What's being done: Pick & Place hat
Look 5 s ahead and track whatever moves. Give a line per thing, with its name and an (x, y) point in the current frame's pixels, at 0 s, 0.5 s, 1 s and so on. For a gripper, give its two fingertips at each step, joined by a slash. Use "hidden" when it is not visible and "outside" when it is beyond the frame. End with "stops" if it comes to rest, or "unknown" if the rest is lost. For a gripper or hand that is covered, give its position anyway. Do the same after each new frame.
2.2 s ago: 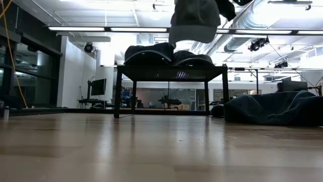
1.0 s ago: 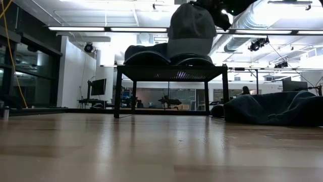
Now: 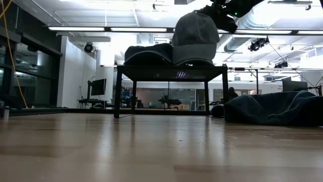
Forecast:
grey baseball cap: (195, 37) (194, 40) (194, 39) (192, 34) (191, 30) (191, 29) (193, 31) (194, 33) stops
robot's right gripper: (195, 8)/(194, 9) (192, 13)/(192, 15) (193, 10)/(192, 11) (194, 2)/(194, 3) outside outside outside/(193, 1) outside/(193, 1) (195, 1)/(194, 2) stops

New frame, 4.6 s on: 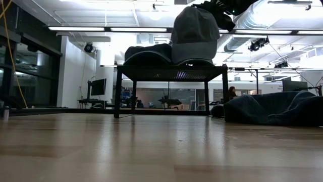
grey baseball cap: (195, 34) (195, 34) (195, 37) (194, 42) stops
robot's right gripper: (195, 2)/(194, 4) (195, 2)/(194, 4) (194, 5)/(193, 7) (189, 19)/(187, 27) (193, 39)/(195, 46) (209, 34)/(212, 38) (228, 13)/(230, 18) outside/(260, 6) (294, 33)/(297, 40) (299, 82)/(310, 84) (306, 102)/(319, 103)

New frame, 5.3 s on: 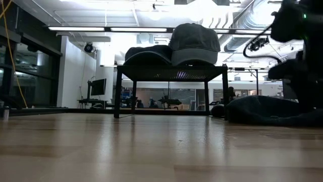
dark blue baseball cap: (281, 111) (274, 88) (268, 64) (250, 32) hidden hidden hidden hidden hidden hidden hidden
robot's right gripper: (308, 116)/(320, 117) (316, 127)/(318, 127) (301, 96)/(301, 96) outside outside outside outside outside outside outside outside

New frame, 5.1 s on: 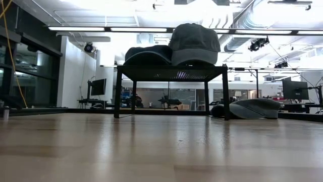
dark blue baseball cap: hidden hidden hidden hidden hidden hidden hidden hidden (188, 1) (248, 23) (300, 45)

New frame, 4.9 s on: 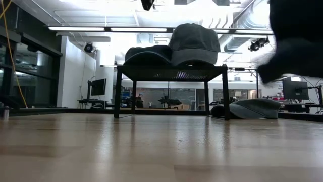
dark blue baseball cap: (302, 43) (292, 51) (253, 23) (229, 10) (212, 9) (204, 5) (201, 4) (198, 6) (192, 9) (168, 6) (145, 3)

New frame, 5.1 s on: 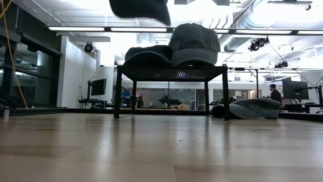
dark blue baseball cap: (140, 3) (142, 3) (141, 6) (145, 15) (148, 24) (144, 24) (145, 27) (149, 36) (149, 37) (149, 38) (149, 40)
robot's left gripper: outside outside outside outside outside outside outside (154, 13)/(154, 13) (154, 13)/(154, 13) (152, 6)/(152, 5) (154, 15)/(154, 14)

